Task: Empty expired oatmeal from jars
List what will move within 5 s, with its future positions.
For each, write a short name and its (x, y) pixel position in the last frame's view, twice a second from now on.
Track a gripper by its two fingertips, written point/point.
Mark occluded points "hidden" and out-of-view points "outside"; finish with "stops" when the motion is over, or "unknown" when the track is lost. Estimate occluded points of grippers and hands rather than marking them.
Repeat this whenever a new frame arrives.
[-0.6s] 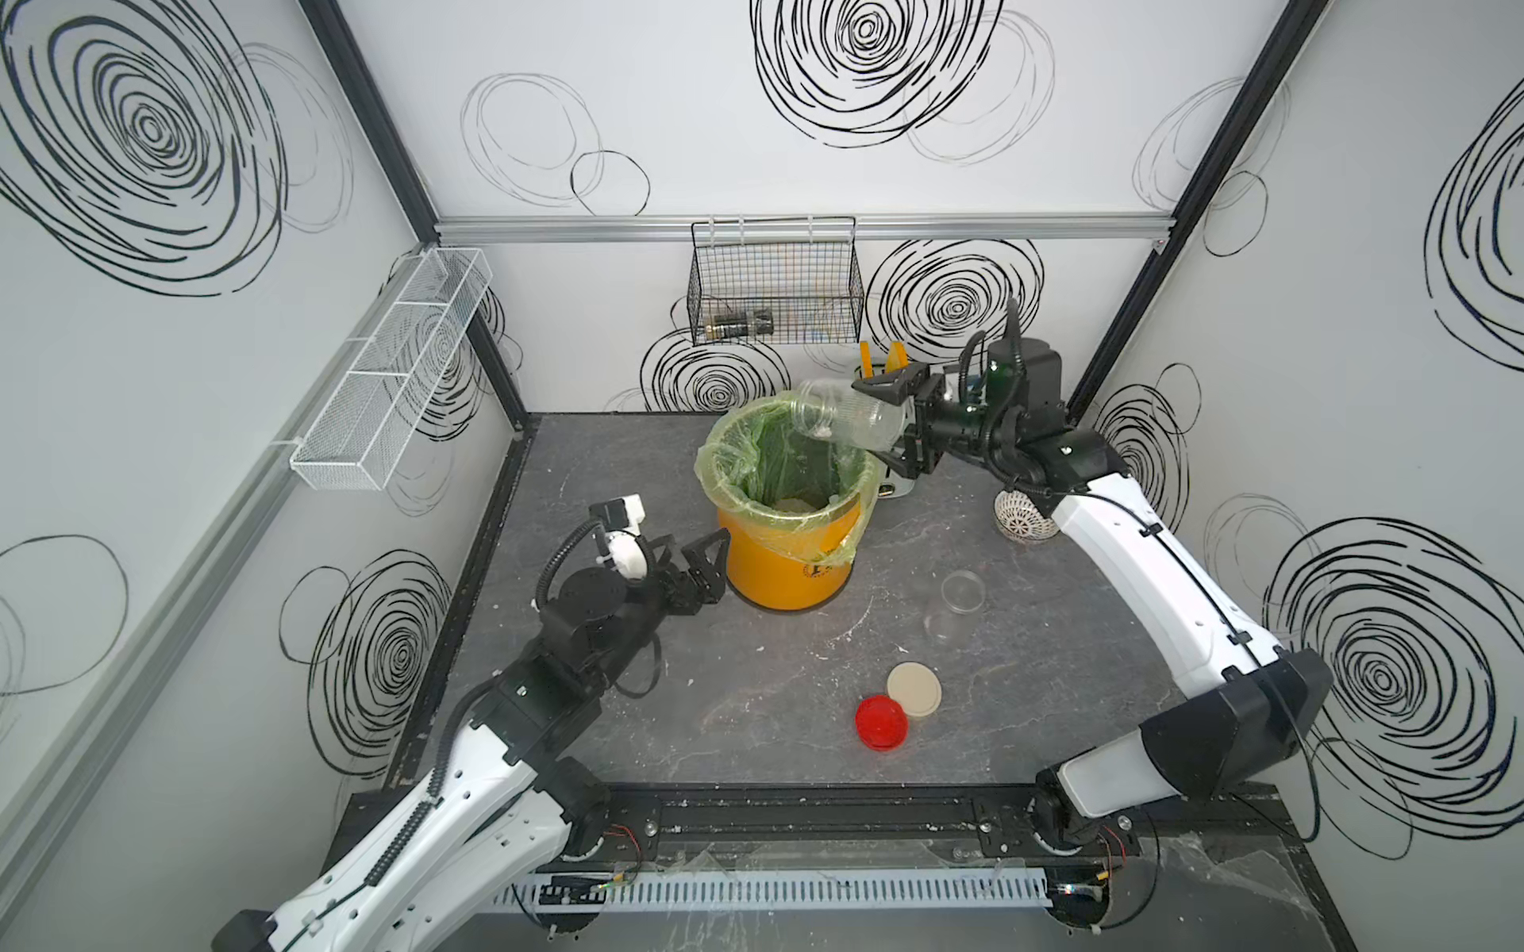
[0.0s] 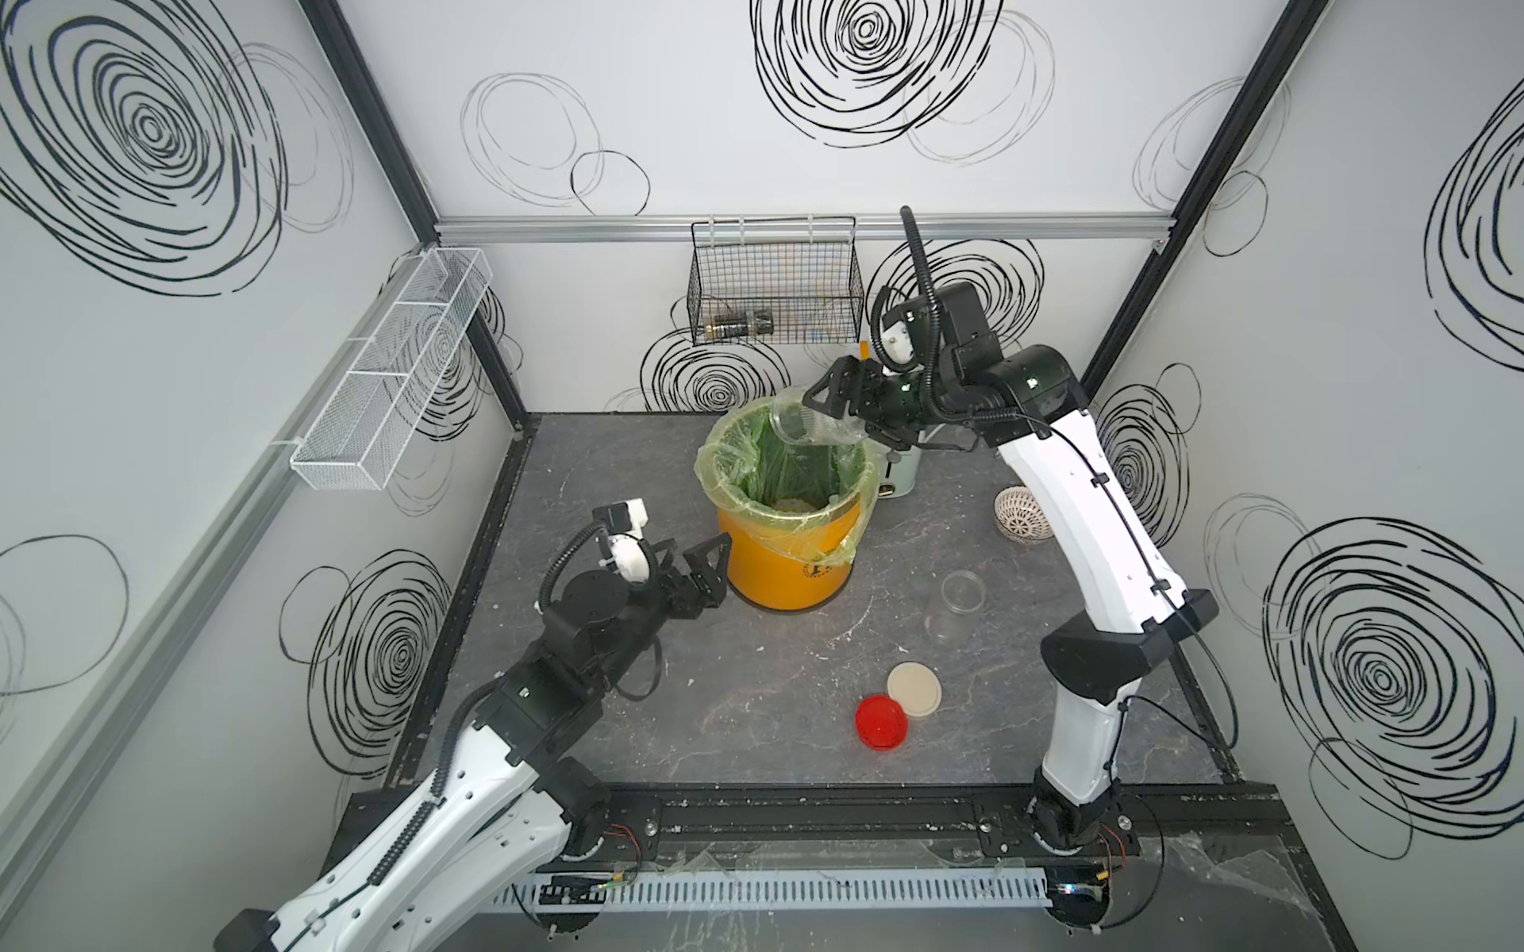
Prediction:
clear plastic jar: (822, 424) (815, 442) (806, 460) (797, 471) (817, 459) (837, 447) (852, 454) (872, 483) (878, 515) (860, 540) (839, 556)
robot's left gripper: (675, 542)/(727, 537) (678, 545)/(730, 540) (684, 549)/(735, 544) (686, 552)/(738, 548) (687, 553)/(739, 549) (691, 553)/(743, 552) (717, 537)/(766, 545) (744, 528)/(784, 536) (814, 557)/(848, 575) (804, 525)/(841, 539) (810, 518)/(845, 528)
robot's right gripper: (810, 399)/(854, 422) (797, 472)/(852, 470) (789, 463)/(845, 449) (785, 472)/(841, 454) (787, 473)/(842, 454) (816, 461)/(873, 447) (838, 477)/(882, 462) (862, 512)/(898, 476) (869, 560)/(901, 504) (858, 587)/(885, 522) (831, 603)/(855, 536)

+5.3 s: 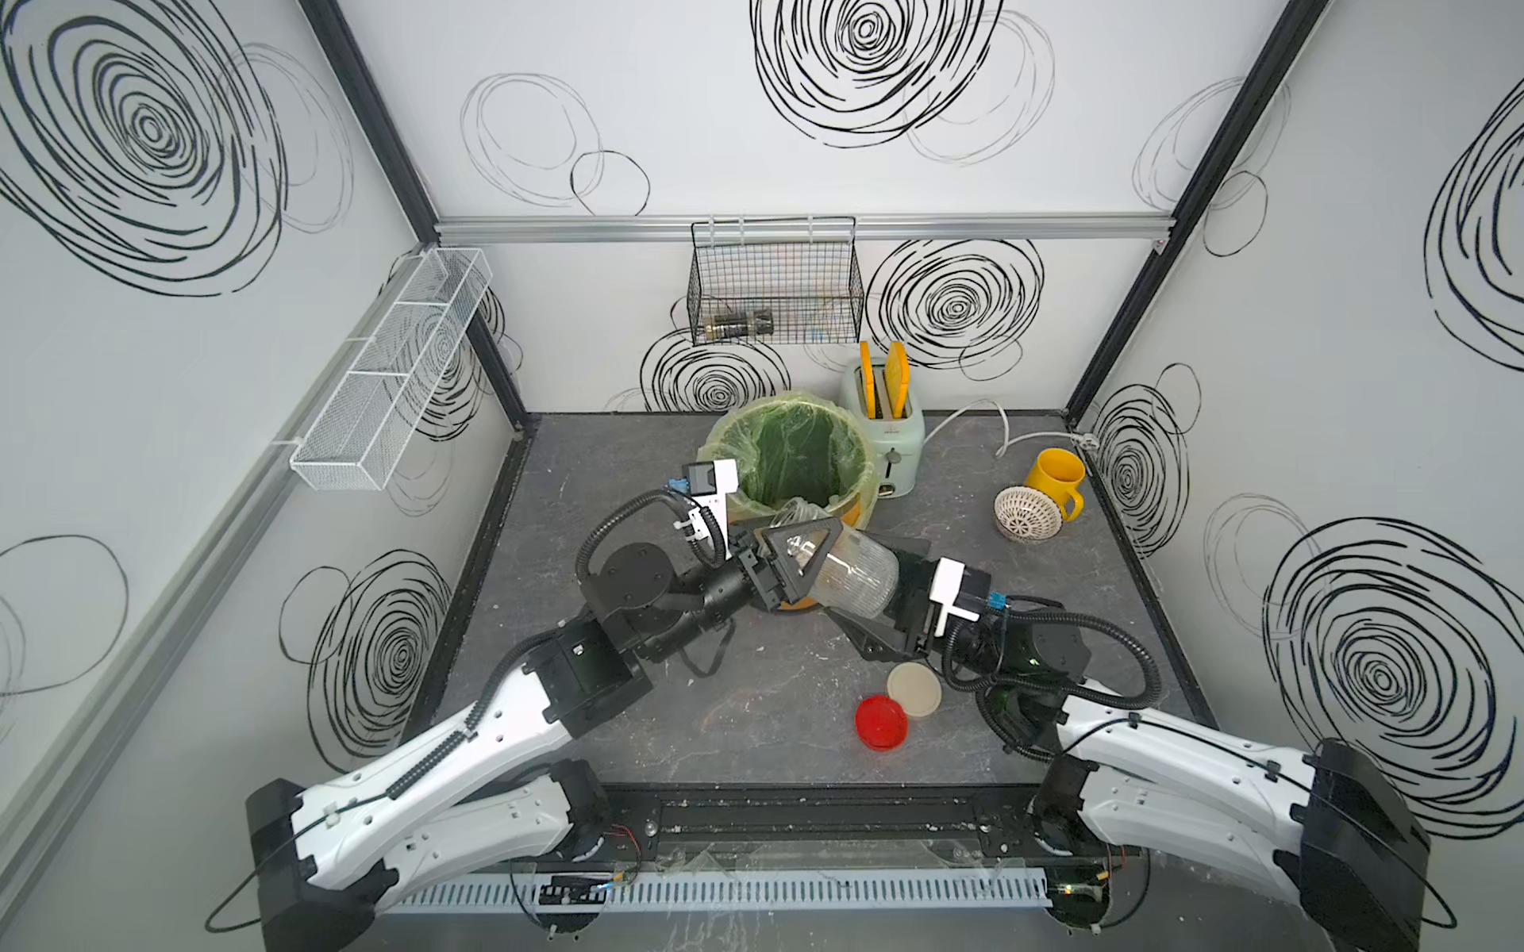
clear plastic jar: (833, 559) (824, 578) (767, 635) (755, 656) stops
robot's left gripper: (807, 517)/(839, 524) (791, 529)/(825, 535) (738, 592)/(788, 609) (726, 620)/(779, 647) (730, 626)/(781, 653) (732, 630)/(783, 656) (728, 628)/(788, 658) (716, 590)/(782, 615) (573, 557)/(635, 554) (590, 540)/(648, 544) (606, 547)/(663, 552)
robot's right gripper: (827, 605)/(851, 537) (837, 615)/(869, 536) (909, 618)/(956, 562) (919, 555)/(973, 529) (933, 533)/(985, 515) (945, 528)/(998, 513) (949, 526)/(1003, 512) (1005, 475)/(1061, 483) (1025, 508)/(1086, 524) (1025, 518)/(1085, 533) (1014, 541)/(1073, 560)

